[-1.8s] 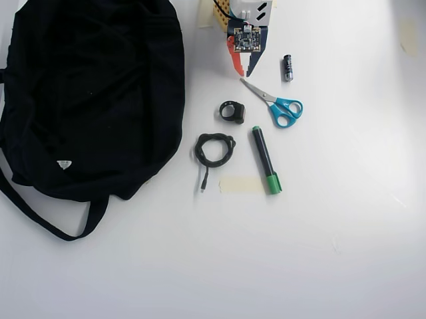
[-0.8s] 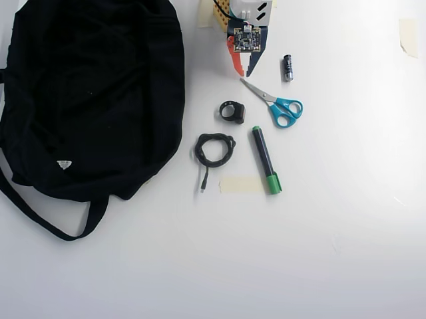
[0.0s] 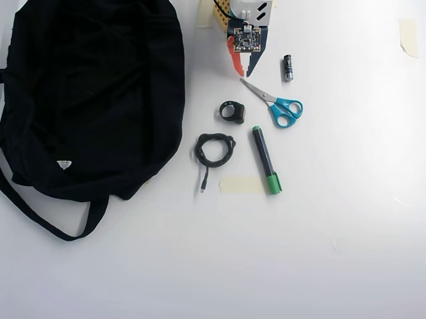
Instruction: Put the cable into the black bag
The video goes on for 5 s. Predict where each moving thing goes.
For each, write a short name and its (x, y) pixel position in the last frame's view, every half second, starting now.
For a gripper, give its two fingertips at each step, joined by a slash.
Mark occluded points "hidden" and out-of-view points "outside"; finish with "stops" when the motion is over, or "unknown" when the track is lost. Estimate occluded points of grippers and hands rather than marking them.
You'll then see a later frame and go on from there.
gripper: (247, 74)/(247, 74) (247, 74)/(247, 74) (247, 75)/(247, 75) (251, 83)/(251, 83) (258, 96)/(258, 96) (257, 132)/(257, 132) (261, 181)/(261, 181) (254, 188)/(254, 188) (254, 188)/(254, 188) (253, 188)/(253, 188) (229, 171)/(229, 171)

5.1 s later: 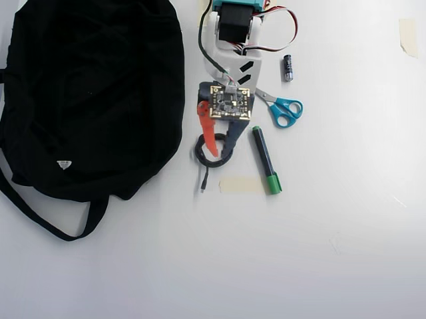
coiled black cable: (214, 154) (214, 154) (214, 154) (214, 154) (214, 154) (214, 154) (214, 154) (219, 154) (225, 152) (227, 148) (228, 144)
gripper: (222, 165)/(222, 165) (213, 143)/(213, 143) (216, 138)/(211, 140) (220, 139)/(206, 143) (221, 146)/(204, 152) (215, 154)/(198, 159) (216, 152)/(200, 158) (215, 152)/(201, 157) (215, 152)/(214, 152) (213, 155)/(212, 156) (213, 144)/(213, 144)

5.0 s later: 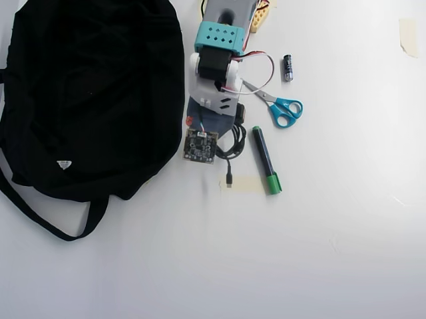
coiled black cable: (228, 144) (193, 121) (157, 99) (122, 77) (112, 77) (103, 78) stops
gripper: (213, 144)/(213, 144) (212, 128)/(212, 128) (167, 110)/(166, 110) (113, 70)/(112, 70) (91, 67)/(90, 67) (142, 99)/(128, 96) (217, 89)/(217, 89) (236, 81)/(236, 81) (249, 76)/(249, 76) stops

